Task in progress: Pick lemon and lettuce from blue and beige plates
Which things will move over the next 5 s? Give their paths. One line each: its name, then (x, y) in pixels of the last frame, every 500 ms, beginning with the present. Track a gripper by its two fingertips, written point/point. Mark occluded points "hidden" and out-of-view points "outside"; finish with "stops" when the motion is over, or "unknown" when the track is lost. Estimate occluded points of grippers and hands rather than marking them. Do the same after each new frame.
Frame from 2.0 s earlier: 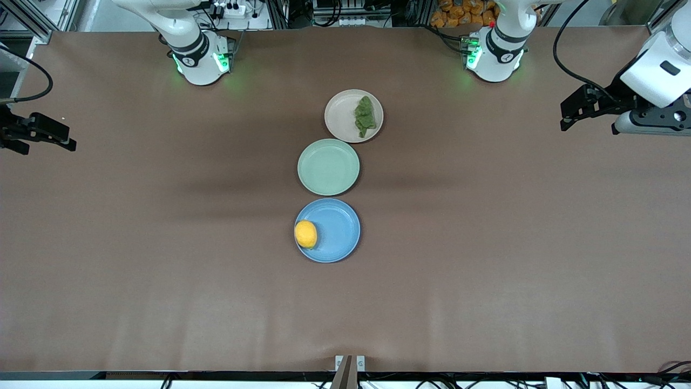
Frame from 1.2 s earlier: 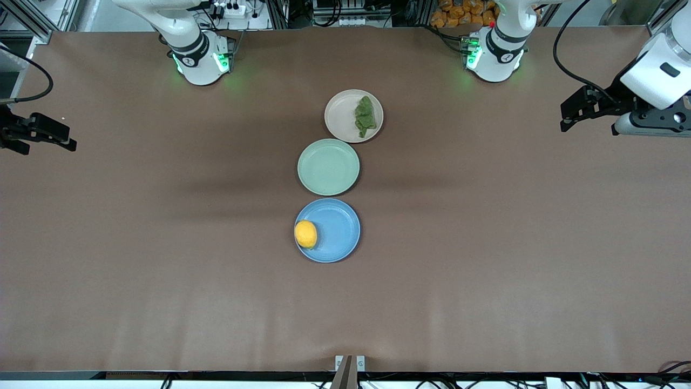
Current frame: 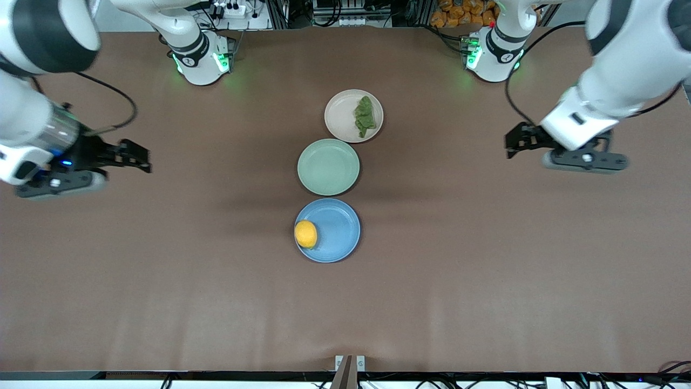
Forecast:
yellow lemon: (306, 233) (306, 233) (306, 233) (306, 233) (306, 233) (307, 233) (304, 235) (282, 243) (226, 251) (172, 254) (146, 249)
robot's left gripper: (510, 156)/(551, 160) (457, 146)/(494, 151) (414, 126)/(447, 131) (382, 108)/(412, 111) (363, 107)/(390, 108) (356, 105)/(382, 105) (352, 106)/(377, 107) (352, 111)/(377, 111) (351, 113)/(374, 113) (357, 117)/(361, 117) (354, 122)/(355, 122)
robot's right gripper: (108, 177)/(148, 169) (189, 193)/(226, 189) (261, 203)/(294, 203) (295, 218)/(326, 220) (296, 229)/(325, 229) (294, 234)/(322, 234) (296, 238)/(316, 237) (269, 241)/(291, 239) (212, 249)/(235, 245) (159, 252)/(183, 248) (134, 246)/(156, 242)

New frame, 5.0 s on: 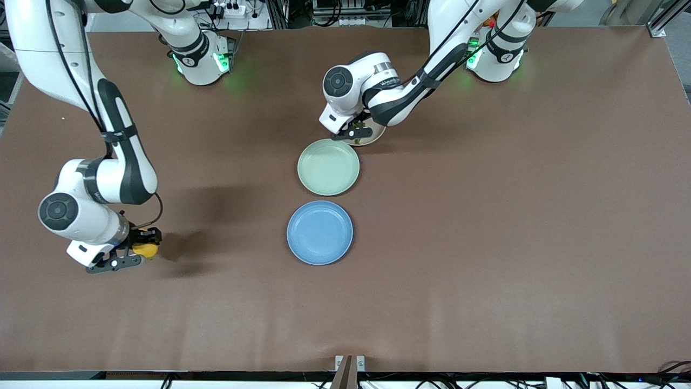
yellow lemon: (145, 249) (155, 242) (164, 232) (173, 229) stops
green lettuce leaf: (357, 123) (379, 153) hidden (471, 221) (492, 242) (487, 245) stops
robot's left gripper: (354, 122)/(355, 122) (372, 148)/(373, 147) (410, 179)/(411, 179) (464, 218)/(465, 217) (492, 244)/(496, 240) (494, 254)/(514, 235) (492, 241)/(517, 224) (495, 195)/(527, 185) (505, 180)/(540, 175) (523, 162)/(565, 161) (547, 136)/(593, 138)
robot's right gripper: (133, 246)/(155, 242) (144, 239)/(164, 235) (127, 245)/(158, 239) (92, 230)/(128, 225) (49, 191)/(88, 188) (22, 158)/(64, 155) (32, 151)/(73, 148) (27, 145)/(70, 142) stops

